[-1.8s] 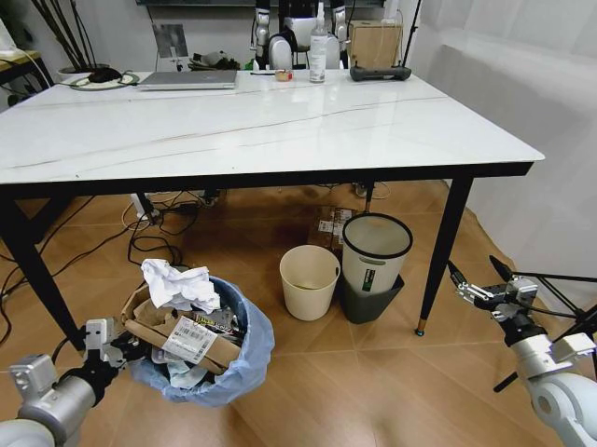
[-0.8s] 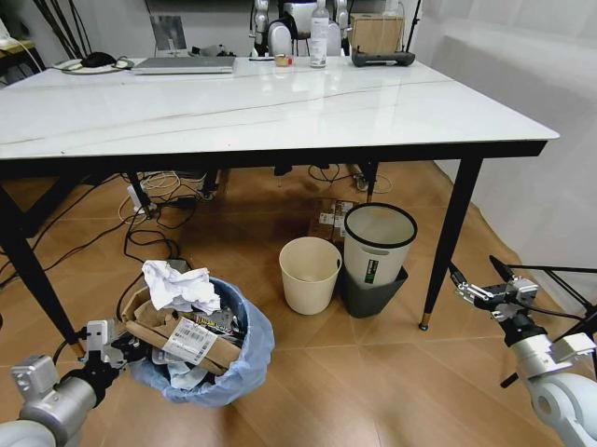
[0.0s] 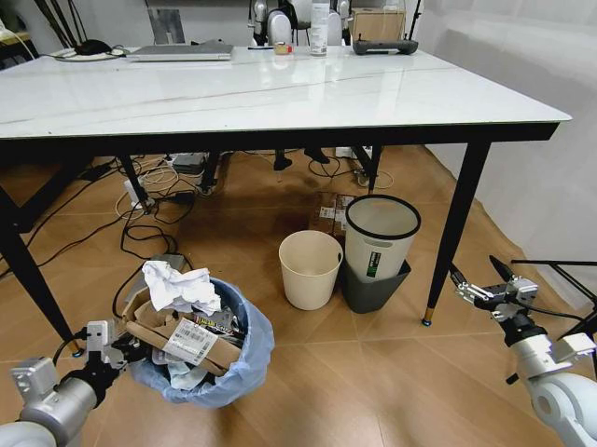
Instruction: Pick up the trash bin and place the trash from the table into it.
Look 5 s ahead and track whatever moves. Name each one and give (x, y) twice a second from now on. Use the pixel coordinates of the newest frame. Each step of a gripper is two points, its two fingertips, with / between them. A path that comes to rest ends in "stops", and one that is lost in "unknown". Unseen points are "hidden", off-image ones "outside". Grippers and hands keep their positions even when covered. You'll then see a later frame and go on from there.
trash bin with blue liner: (201, 342) (202, 343) (203, 342) (203, 342) (206, 343) (208, 345) (211, 347) (213, 349) (214, 351) (216, 353) (219, 356)
robot's left gripper: (156, 316)/(156, 316) (156, 317)/(157, 317) (156, 315)/(156, 315) (156, 316)/(157, 316) (160, 318)/(160, 318) (164, 321)/(164, 321) (167, 324)/(167, 324) (170, 327)/(170, 327) (172, 329)/(172, 329) (175, 333)/(175, 333) (177, 336)/(177, 336)

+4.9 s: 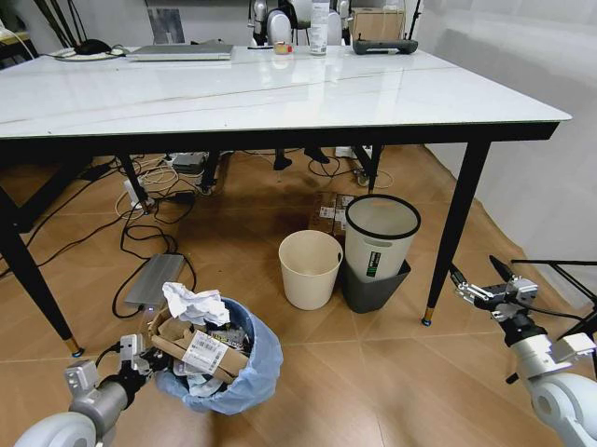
robot's left gripper: (177, 335)/(177, 335) (179, 337)/(180, 337) (183, 340)/(183, 340) (185, 342)/(185, 341) (187, 345)/(187, 345) (186, 348)/(186, 348) (185, 349)/(185, 349) stops

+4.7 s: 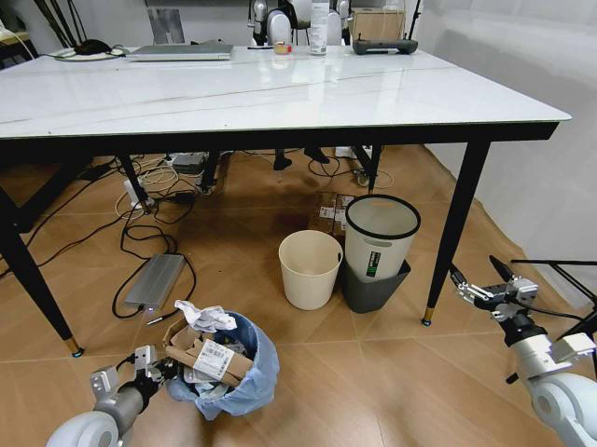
robot's left gripper: (183, 350)/(186, 349) (181, 352)/(185, 351) (180, 351)/(184, 350) (175, 351)/(179, 350) (174, 349)/(182, 347) (173, 348)/(183, 346) (176, 344)/(186, 342) (174, 344)/(185, 342) (165, 352)/(176, 349) (157, 351)/(174, 349) (145, 311)/(185, 318)

